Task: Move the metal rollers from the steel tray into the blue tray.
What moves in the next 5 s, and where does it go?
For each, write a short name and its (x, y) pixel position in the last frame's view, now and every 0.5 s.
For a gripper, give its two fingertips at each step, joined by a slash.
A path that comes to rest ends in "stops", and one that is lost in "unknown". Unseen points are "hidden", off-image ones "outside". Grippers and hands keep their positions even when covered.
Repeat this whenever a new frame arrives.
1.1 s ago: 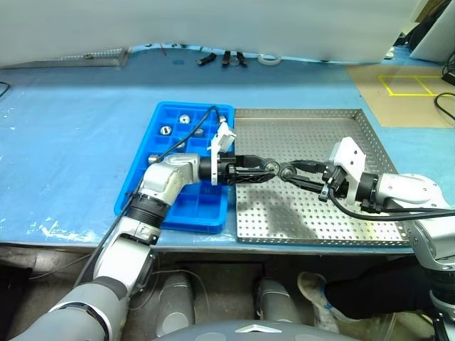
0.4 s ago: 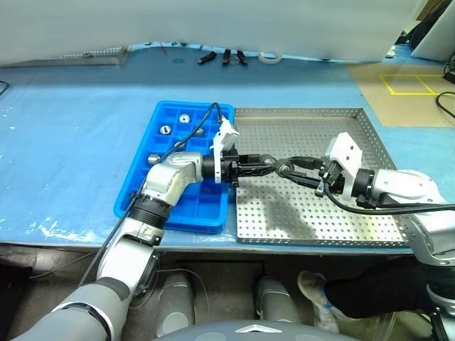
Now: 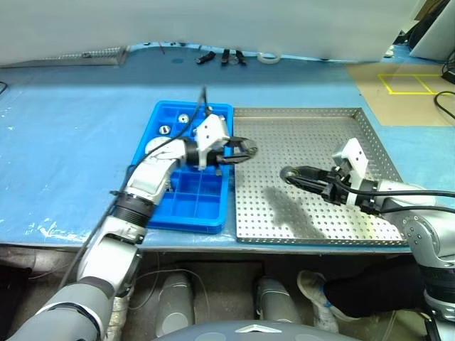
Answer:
metal roller: (250, 147) (237, 143) (213, 159) (197, 154) (191, 168) (185, 185) (187, 198) (191, 202) stops
metal roller: (288, 174) (300, 197) (299, 194) (292, 188) (294, 188) (295, 188) (295, 188) (297, 189) (298, 188) (299, 186) (289, 181)
left gripper: (255, 156)/(253, 142) (245, 150)/(240, 137) (220, 164)/(215, 155) (205, 156)/(199, 149) (200, 171)/(195, 163) (194, 189)/(190, 181) (194, 203)/(191, 193) (217, 175)/(211, 160) (230, 174)/(224, 158) (240, 183)/(235, 167) (233, 183)/(227, 168)
right gripper: (284, 179)/(289, 168) (294, 201)/(299, 190) (296, 200)/(307, 183) (278, 177)/(289, 159) (264, 170)/(275, 152) (254, 166)/(265, 148) (255, 168)/(266, 150) (270, 171)/(282, 155) (278, 179)/(290, 166) (283, 189)/(294, 177) (275, 185)/(285, 175)

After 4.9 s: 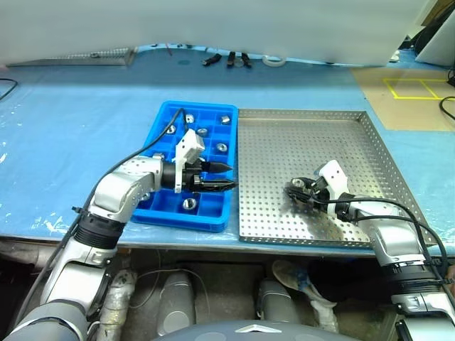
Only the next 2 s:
metal roller: (189, 204) (190, 204) (200, 202) stops
metal roller: (297, 185) (255, 163) (231, 167) (230, 178) (229, 185)
left gripper: (239, 184)/(233, 168) (210, 178)/(203, 164) (198, 188)/(188, 173) (202, 178)/(191, 164) (211, 166)/(201, 152)
right gripper: (284, 189)/(294, 180) (242, 170)/(251, 156) (222, 176)/(227, 160) (228, 170)/(236, 150) (243, 157)/(255, 136)

